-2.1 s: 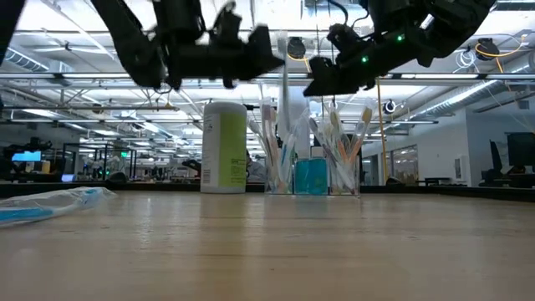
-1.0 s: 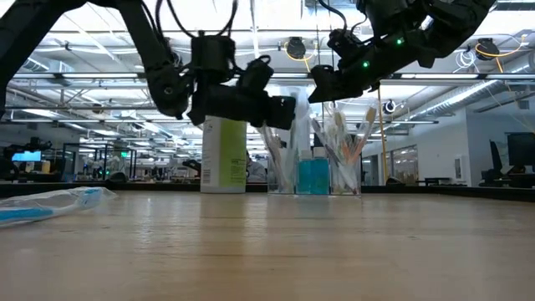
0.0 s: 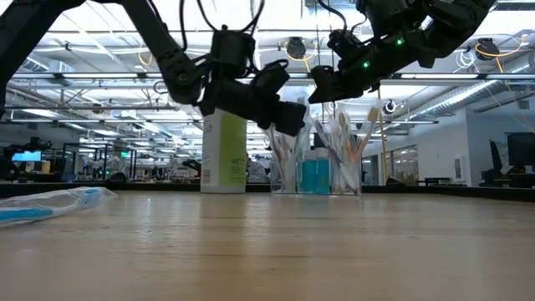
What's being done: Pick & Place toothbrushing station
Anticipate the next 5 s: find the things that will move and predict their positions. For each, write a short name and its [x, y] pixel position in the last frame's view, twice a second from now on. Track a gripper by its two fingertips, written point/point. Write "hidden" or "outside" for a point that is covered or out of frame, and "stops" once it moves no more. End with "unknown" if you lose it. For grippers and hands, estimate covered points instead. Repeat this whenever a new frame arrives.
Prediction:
wrapped blue toothbrush: [40, 208] [40, 208] [40, 208] [40, 208] [40, 208] [40, 208] [38, 209] [69, 194] [158, 102] [208, 31] [210, 31]
robot's left gripper: [299, 124]/[304, 126] [293, 127]/[303, 134] [286, 101]/[296, 104] [240, 58]/[245, 52] [181, 68]/[183, 57] [91, 160]/[102, 150] [65, 211]/[75, 201] [104, 201]/[105, 199] [200, 87]/[200, 86] outside [224, 0]/[224, 0]
robot's right gripper: [313, 101]/[324, 100] [312, 102]/[323, 101] [325, 97]/[335, 93] [326, 68]/[335, 74] [312, 67]/[320, 78] [313, 62]/[321, 75] [313, 61]/[320, 74] [313, 60]/[320, 73] [288, 45]/[295, 60] [234, 31]/[239, 49] [222, 24]/[226, 44]

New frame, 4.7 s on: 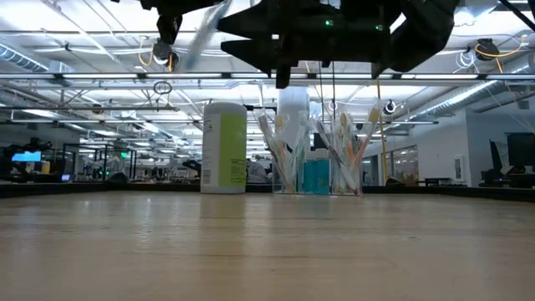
wrapped blue toothbrush: [211, 20] [210, 38] [218, 42] [227, 46] [229, 48] [230, 50] [253, 63] [301, 92] [355, 126] [357, 144] [358, 144]
robot's left gripper: outside outside outside [225, 15]/[225, 14] [235, 13]/[235, 12] [233, 19]/[234, 16] [228, 40]/[230, 35] [223, 61]/[226, 58] [228, 60]/[232, 57] [227, 63]/[232, 61] [198, 44]/[202, 41]
robot's right gripper: [221, 27]/[226, 46] [221, 28]/[226, 49] [224, 29]/[228, 49] [224, 29]/[229, 49] [225, 36]/[228, 48] [226, 42]/[227, 44] [235, 67]/[236, 69] [319, 84]/[320, 84] [354, 126]/[355, 126] [356, 146]/[359, 147] [353, 118]/[362, 117]

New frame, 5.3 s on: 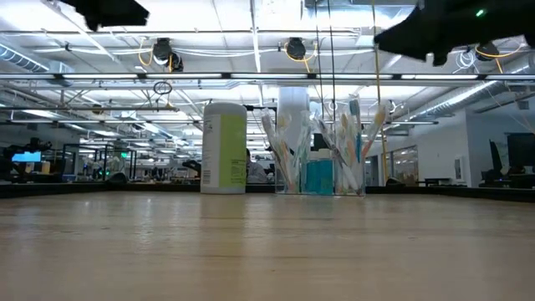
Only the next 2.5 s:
robot's left gripper: [152, 25]/[153, 19] [122, 39]/[116, 31] [133, 60]/[125, 54] [135, 79]/[129, 72] stops
robot's right gripper: [372, 44]/[377, 50] [420, 27]/[408, 40] [439, 51]/[430, 58] [438, 85]/[433, 86] stops

